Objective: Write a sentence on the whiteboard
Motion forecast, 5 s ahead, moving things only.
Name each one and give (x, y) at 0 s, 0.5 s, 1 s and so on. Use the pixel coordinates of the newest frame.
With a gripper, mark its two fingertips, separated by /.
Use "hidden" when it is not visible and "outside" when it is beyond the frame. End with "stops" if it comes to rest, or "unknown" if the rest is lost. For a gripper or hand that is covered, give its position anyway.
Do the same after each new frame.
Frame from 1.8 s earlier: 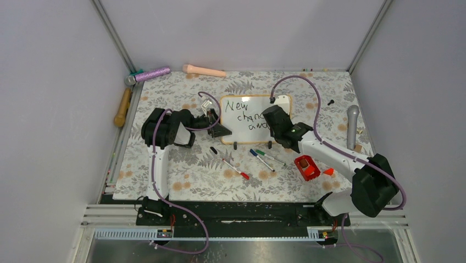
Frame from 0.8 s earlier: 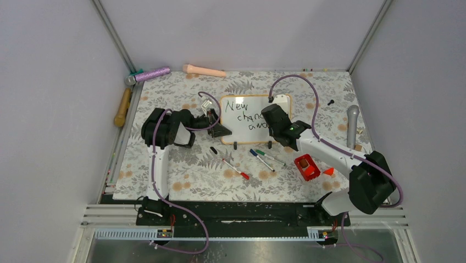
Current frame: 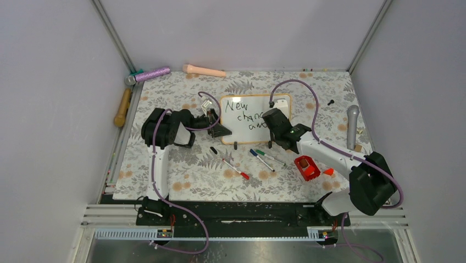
robot's left gripper: (231, 127)/(232, 132) (231, 127)/(232, 132) (231, 127)/(232, 132) (231, 127)/(232, 131) (220, 125)/(221, 129) (193, 117)/(195, 118) (192, 109)/(198, 122) (192, 137)/(195, 134) (197, 141)/(195, 130) (205, 143)/(203, 131) (196, 141)/(204, 132)

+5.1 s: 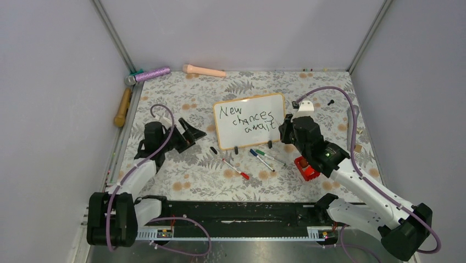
black-ink marker with white barrel: hidden hidden (281, 130) (280, 131) (280, 133) (276, 134) (259, 134) (242, 134) (225, 134) (218, 133) (216, 131)
black marker cap: (213, 150) (213, 150) (213, 150) (213, 150) (211, 151) (200, 145) (187, 135) (193, 129) (198, 123) (201, 121) (202, 121)
robot's left gripper: (196, 142)/(206, 134) (203, 154)/(211, 148) (205, 150)/(212, 145) (207, 150)/(214, 146) (209, 151)/(211, 150) (198, 141)/(199, 141) (187, 132)/(188, 132) (194, 122)/(195, 122) (197, 120)/(197, 119) stops
robot's right gripper: (280, 127)/(282, 127) (280, 128)/(282, 128) (278, 130)/(281, 129) (278, 131)/(280, 131) (279, 132)/(281, 132) (274, 135)/(276, 135) (253, 133)/(254, 132) (228, 138)/(230, 137) (221, 137)/(222, 135) (218, 133)/(220, 132) (216, 133)/(218, 132)

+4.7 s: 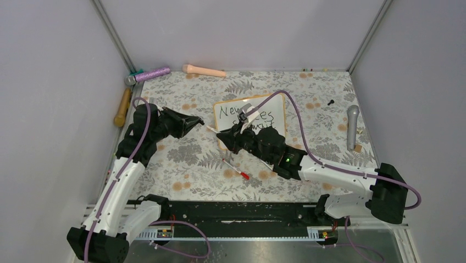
black-ink marker with white barrel: (217, 132) (215, 131) (209, 127) (204, 122) (207, 132) (216, 151) (207, 162) stops
black marker cap: (202, 121) (202, 121) (198, 117) (195, 113) (195, 119) (197, 133) (198, 152) stops
robot's left gripper: (199, 119)/(199, 119) (199, 119)/(200, 119) (200, 120)/(200, 119) (197, 114)/(197, 113) (192, 112)/(192, 111) (196, 128)/(196, 127) (195, 153)/(195, 153) (189, 159)/(198, 146) (172, 132)/(187, 122) (156, 128)/(176, 121) (157, 135)/(177, 132)
robot's right gripper: (217, 134)/(219, 132) (216, 133)/(217, 132) (214, 131)/(215, 130) (203, 122)/(205, 120) (197, 120)/(199, 118) (205, 137)/(224, 123) (236, 152)/(255, 141) (276, 141)/(297, 140) (298, 129)/(319, 131) (309, 119)/(330, 122) (307, 125)/(326, 127)

